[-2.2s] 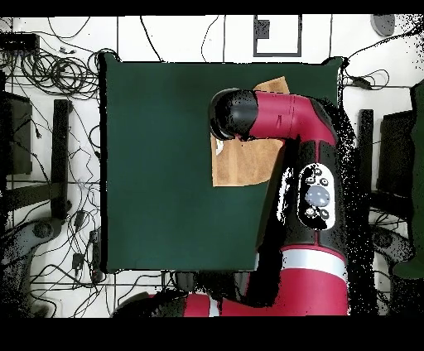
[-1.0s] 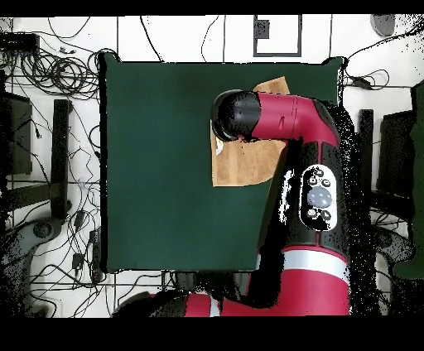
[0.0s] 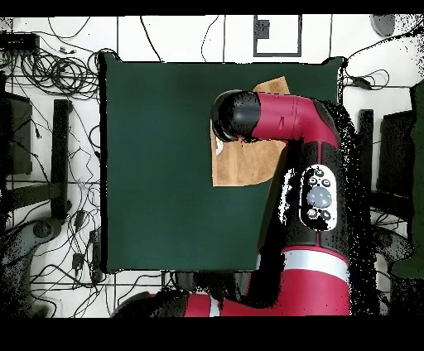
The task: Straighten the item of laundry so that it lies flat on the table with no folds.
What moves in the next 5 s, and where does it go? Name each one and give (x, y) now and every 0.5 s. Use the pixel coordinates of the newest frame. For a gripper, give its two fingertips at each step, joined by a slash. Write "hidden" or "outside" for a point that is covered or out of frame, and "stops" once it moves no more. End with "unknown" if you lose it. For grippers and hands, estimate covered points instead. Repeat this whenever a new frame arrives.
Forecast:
gripper: (249, 118)/(256, 130) (249, 118)/(256, 130) (250, 118)/(257, 130) (250, 117)/(257, 129) (253, 117)/(259, 130) (261, 120)/(267, 133) (259, 121)/(266, 134) (262, 132)/(269, 145) (274, 134)/(281, 149) stops

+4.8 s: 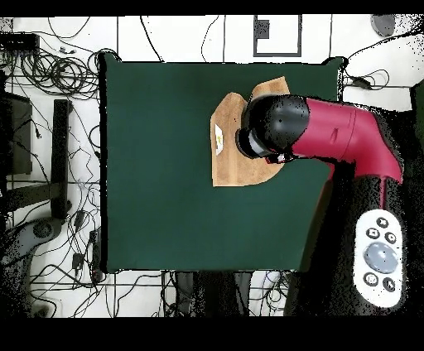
gripper: (275, 136)/(282, 151) (271, 136)/(278, 150) (268, 136)/(275, 150) (266, 136)/(273, 150) (263, 135)/(270, 149) (261, 137)/(268, 150) (258, 141)/(264, 153) (257, 141)/(264, 153) (251, 140)/(258, 152) stops

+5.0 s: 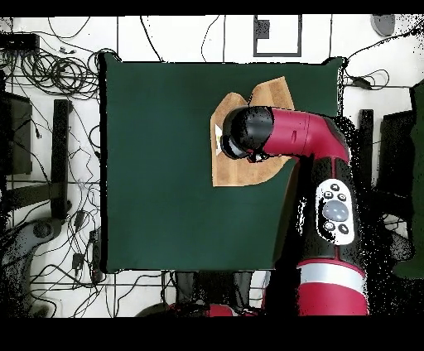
gripper: (252, 140)/(259, 153) (254, 139)/(261, 151) (252, 132)/(260, 145) (254, 128)/(262, 140) (258, 119)/(268, 132) (259, 112)/(269, 125) (261, 111)/(271, 124) (259, 109)/(269, 123) (253, 107)/(261, 122) (235, 107)/(242, 123) (214, 114)/(219, 131)

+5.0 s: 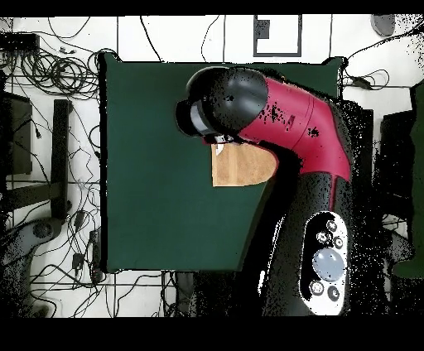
gripper: (214, 114)/(219, 131) (207, 115)/(212, 132) (205, 123)/(210, 139) (213, 137)/(218, 151) (223, 150)/(227, 163) (231, 151)/(234, 163) (232, 144)/(236, 158) (239, 138)/(243, 153) (254, 123)/(257, 138) (264, 120)/(268, 134) (265, 121)/(268, 134)

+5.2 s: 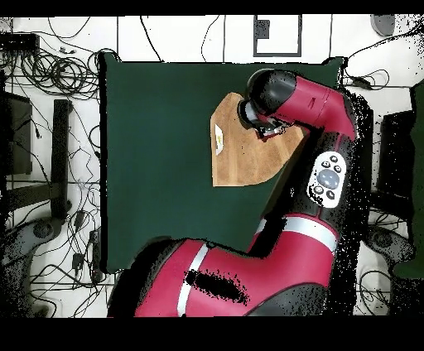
gripper: (264, 123)/(267, 135) (264, 123)/(268, 136) (269, 117)/(272, 130) (268, 127)/(271, 139) (258, 148)/(262, 159) (257, 149)/(261, 161) (259, 149)/(262, 160) (259, 149)/(262, 160) (263, 152)/(265, 164) (255, 170)/(257, 182) (240, 179)/(242, 192)

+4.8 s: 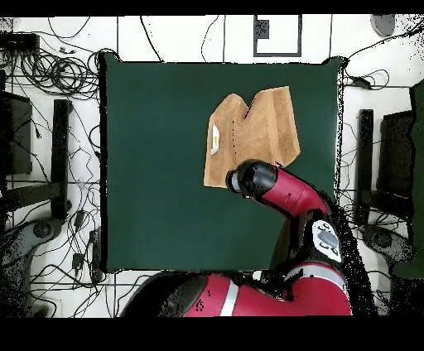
gripper: (247, 176)/(249, 188) (233, 182)/(236, 194) (233, 184)/(236, 196) (250, 173)/(252, 185) (266, 157)/(268, 170) (274, 147)/(277, 159) (273, 153)/(275, 165) (272, 162)/(274, 174) (274, 158)/(276, 169) (279, 155)/(282, 167) (279, 151)/(282, 162)

